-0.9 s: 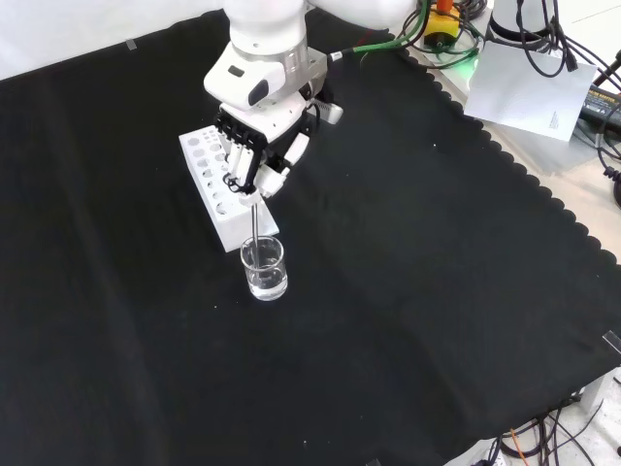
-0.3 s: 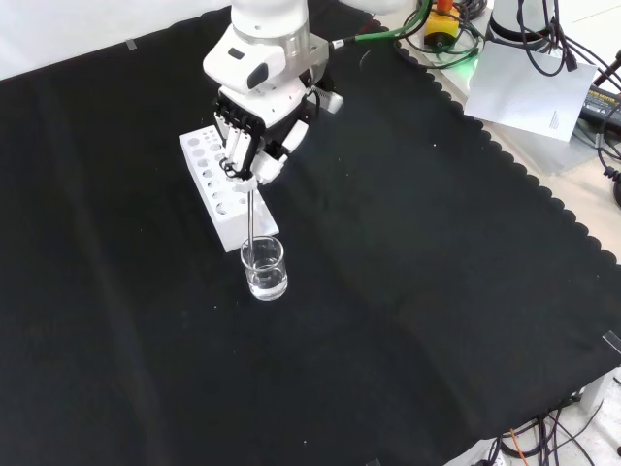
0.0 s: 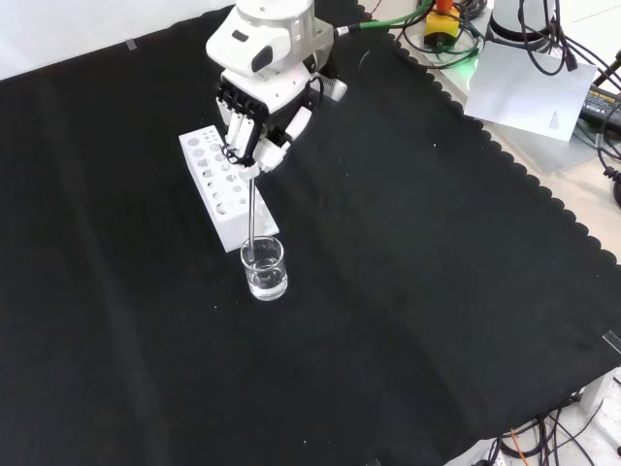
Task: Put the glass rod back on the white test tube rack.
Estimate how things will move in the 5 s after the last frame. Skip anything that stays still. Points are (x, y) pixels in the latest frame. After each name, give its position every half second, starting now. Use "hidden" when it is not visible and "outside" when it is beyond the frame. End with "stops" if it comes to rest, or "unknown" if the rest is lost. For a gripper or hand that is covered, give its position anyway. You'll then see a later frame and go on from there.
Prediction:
glass rod: (251, 208) (252, 179) (243, 149) (227, 118) (230, 121) (246, 124) (243, 136) stops
robot's hand: (243, 159) (249, 124) (239, 86) (221, 59) (224, 65) (242, 70) (240, 83) (232, 92) (237, 89) stops

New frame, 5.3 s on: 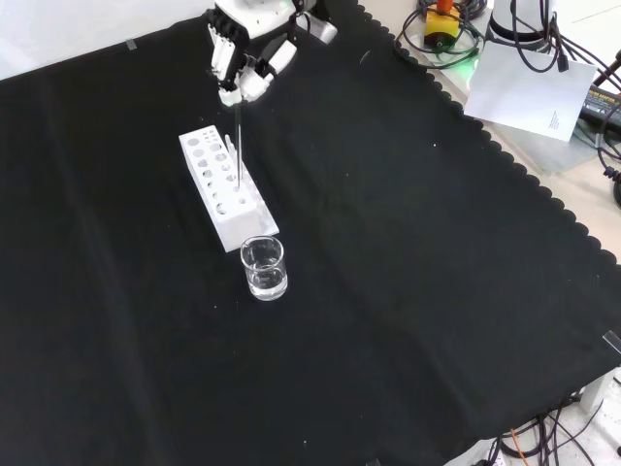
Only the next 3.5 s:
glass rod: (239, 141) (239, 149) (240, 157) (241, 165) (239, 169) stops
robot's hand: (229, 86) (234, 94) (239, 111) (233, 123) (230, 127) (223, 137) (227, 138) (218, 140)

